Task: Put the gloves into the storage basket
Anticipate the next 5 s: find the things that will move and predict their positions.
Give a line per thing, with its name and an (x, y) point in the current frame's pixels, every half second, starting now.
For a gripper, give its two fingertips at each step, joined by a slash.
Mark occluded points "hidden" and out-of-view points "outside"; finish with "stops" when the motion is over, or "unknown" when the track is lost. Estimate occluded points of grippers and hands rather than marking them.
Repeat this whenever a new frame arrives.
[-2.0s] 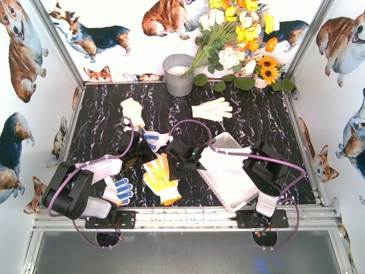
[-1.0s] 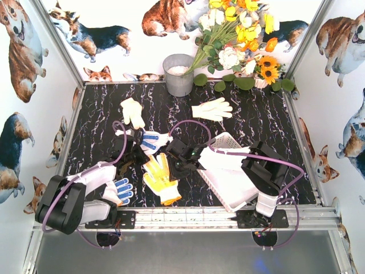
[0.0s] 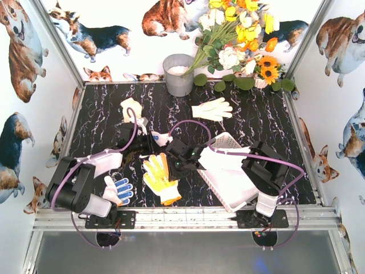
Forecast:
robot's left gripper: (160, 149)/(162, 149) (162, 153)/(163, 153) (163, 152)/(163, 152) (158, 153)/(158, 153) (153, 153)/(155, 153) (153, 153)/(159, 153) (163, 176)/(165, 176) (163, 177)/(165, 176) (161, 176)/(165, 176) (166, 178)/(172, 182) (163, 176)/(170, 180)
robot's right gripper: (170, 180)/(172, 179) (170, 180)/(172, 179) (170, 180)/(172, 179) (170, 180)/(172, 179) (167, 177)/(173, 176) (173, 187)/(182, 186) (176, 192)/(183, 192) (175, 195)/(181, 195) (178, 194)/(178, 194) (178, 183)/(179, 183) (178, 184)/(179, 184)

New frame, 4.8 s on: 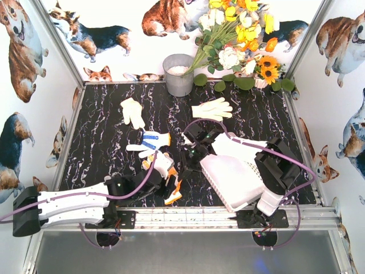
robot's left gripper: (167, 179)/(175, 186) (156, 168)/(162, 169) (162, 173)/(164, 173) (158, 171)/(160, 171) (157, 169)/(162, 170) (155, 181)/(166, 180) (160, 194)/(169, 191) (162, 195)/(167, 193) (158, 184)/(164, 183) (169, 186)/(170, 186) (168, 190)/(169, 190)
robot's right gripper: (179, 181)/(180, 181) (174, 188)/(175, 189) (169, 186)/(170, 186) (166, 189)/(167, 189) (177, 193)/(179, 194) (178, 192)/(184, 192) (179, 192)/(182, 192) (179, 193)/(179, 193) (180, 193)/(181, 193) (179, 194)/(182, 195) (178, 196)/(181, 197)

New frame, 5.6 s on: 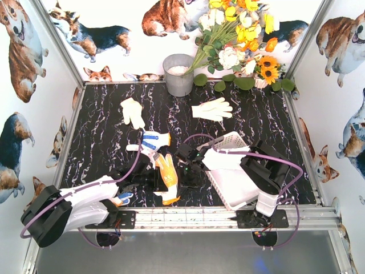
yellow and white glove: (163, 179) (161, 179) (161, 178) (162, 178) (163, 177) (162, 174) (162, 171) stops
robot's left gripper: (167, 190)/(168, 190) (162, 181)/(167, 183) (165, 186)/(177, 197) (170, 190)/(177, 197) (172, 193)/(175, 196) (169, 184)/(169, 184) (177, 183)/(177, 183) (179, 181)/(179, 181) (179, 181)/(179, 181) (179, 182)/(179, 182) (167, 170)/(183, 176)
robot's right gripper: (178, 197)/(178, 197) (175, 193)/(175, 193) (174, 188)/(174, 189) (172, 186)/(172, 186) (173, 184)/(173, 184) (172, 173)/(179, 177) (173, 170)/(184, 177) (173, 173)/(184, 180) (173, 176)/(180, 180) (175, 179)/(176, 179) (177, 178)/(178, 178)

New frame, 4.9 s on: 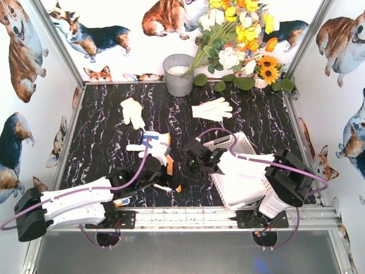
yellow and white glove: (163, 171) (171, 164) (184, 150) (203, 139) (218, 141) (223, 147) (225, 156) (228, 166) (231, 169) (233, 172) (235, 174)
robot's left gripper: (169, 172)/(184, 178) (158, 163)/(175, 164) (165, 150)/(182, 150) (167, 147)/(184, 148) (165, 147)/(182, 148) (162, 148)/(180, 150) (164, 148)/(181, 151) stops
robot's right gripper: (177, 179)/(178, 179) (181, 166)/(182, 167) (189, 148)/(190, 149) (204, 133)/(205, 134) (224, 136)/(225, 138) (229, 153)/(230, 154) (234, 167)/(235, 168) (237, 180)/(238, 181) (241, 184)/(242, 185) (244, 184)/(245, 185) (240, 187)/(250, 194)

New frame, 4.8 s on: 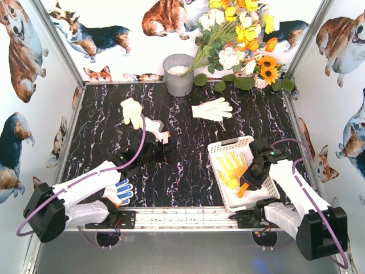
blue and white glove: (149, 143) (149, 143) (149, 143) (149, 143) (149, 143) (149, 143) (149, 143) (149, 143) (143, 134) (141, 134) (159, 163)
robot's left gripper: (162, 150)/(179, 153) (162, 150)/(179, 153) (163, 150)/(180, 153) (163, 149)/(180, 152) (162, 150)/(179, 153) (163, 151)/(180, 154) (147, 147)/(165, 146) (140, 134)/(152, 130) (144, 126)/(144, 126) (160, 130)/(166, 131) (163, 139)/(177, 141)
robot's right gripper: (241, 186)/(245, 189) (242, 181)/(256, 189) (245, 179)/(254, 184) (243, 178)/(255, 186) (239, 181)/(250, 189) (237, 181)/(247, 190) (245, 170)/(258, 180) (241, 154)/(253, 161) (238, 156)/(249, 162) (234, 152)/(245, 159) (221, 149)/(232, 153)

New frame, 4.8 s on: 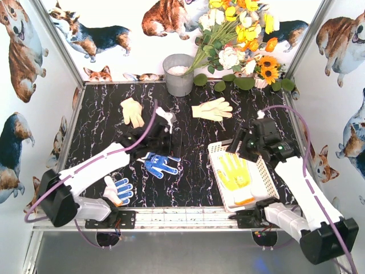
blue and white glove: (159, 163) (159, 163) (159, 163) (160, 161) (155, 141) (159, 139) (178, 172) (179, 183) (169, 154) (157, 116) (167, 141)
robot's left gripper: (170, 150)/(185, 153) (143, 146)/(156, 146) (138, 157)/(147, 155) (144, 156)/(144, 156) (145, 126)/(145, 126) (168, 135)/(168, 135) (185, 174)/(185, 174) (186, 198)/(186, 198) (166, 144)/(166, 144) (155, 104)/(155, 104) (170, 137)/(170, 137)
robot's right gripper: (227, 150)/(238, 155) (215, 149)/(226, 152) (214, 147)/(225, 151) (213, 146)/(224, 150) (216, 146)/(227, 150) (215, 145)/(227, 148) (214, 144)/(224, 148) (211, 144)/(222, 148) stops

